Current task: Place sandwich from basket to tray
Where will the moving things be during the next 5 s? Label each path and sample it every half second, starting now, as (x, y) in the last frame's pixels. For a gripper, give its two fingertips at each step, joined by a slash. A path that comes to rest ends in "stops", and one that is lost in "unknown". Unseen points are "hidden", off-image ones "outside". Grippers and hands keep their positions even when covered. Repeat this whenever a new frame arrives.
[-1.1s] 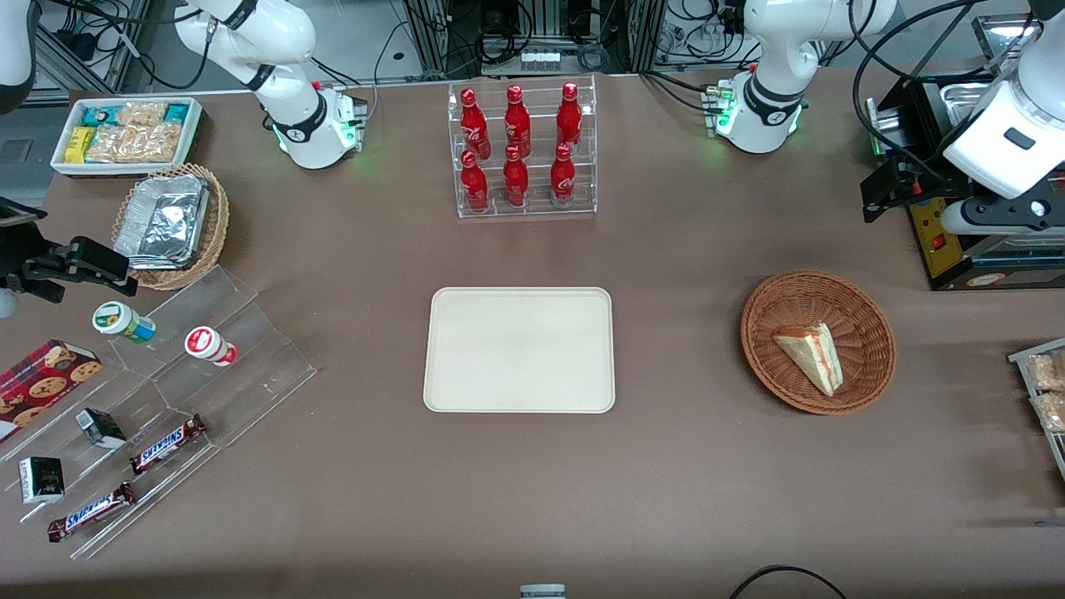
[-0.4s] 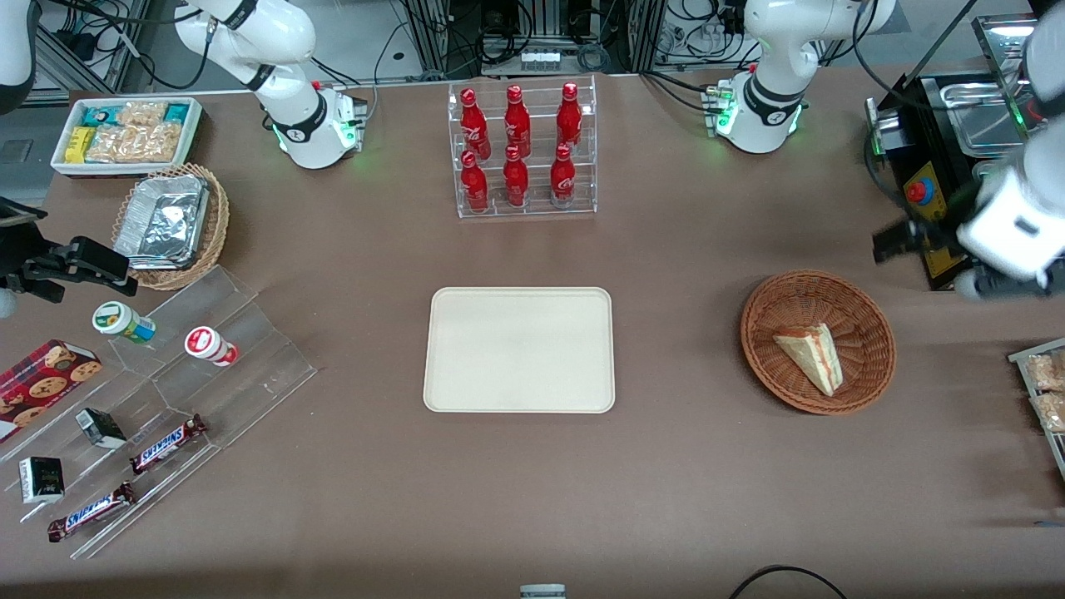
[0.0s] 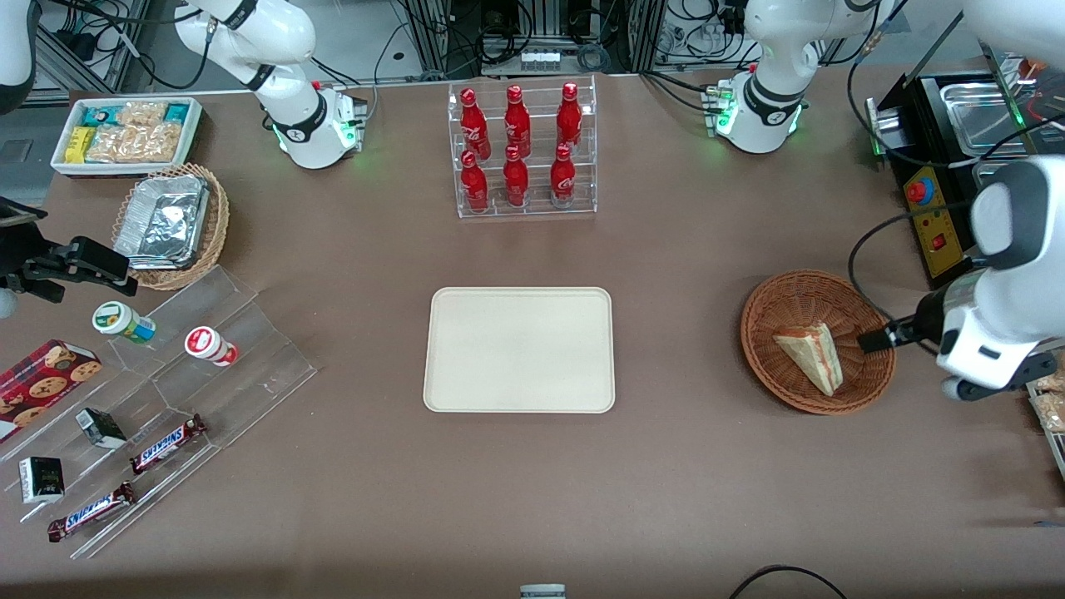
triangular sandwich: (812, 356) (812, 356) (812, 358) (812, 358) (811, 356) (809, 353) (715, 340) (626, 330) (581, 332) (575, 336) (568, 340)
gripper: (862, 342)/(913, 323) (835, 369)/(870, 339) (810, 366)/(840, 335) (800, 358)/(829, 329) (809, 353)/(822, 340) (810, 341)/(816, 336) (712, 314)/(720, 311) (610, 295)/(618, 293) (574, 305)/(581, 304) (568, 321)/(575, 320) (557, 328)/(577, 326)

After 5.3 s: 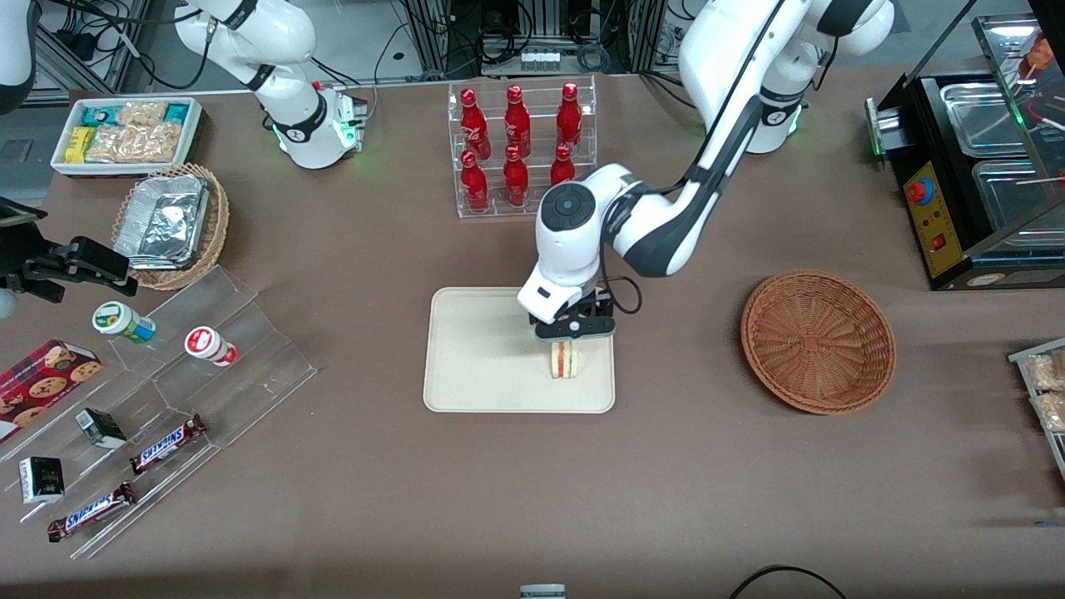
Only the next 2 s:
gripper: (551, 329)/(592, 325) (603, 304)/(656, 291) (731, 269)/(794, 252) (844, 232)/(911, 224) (875, 209)/(943, 203)

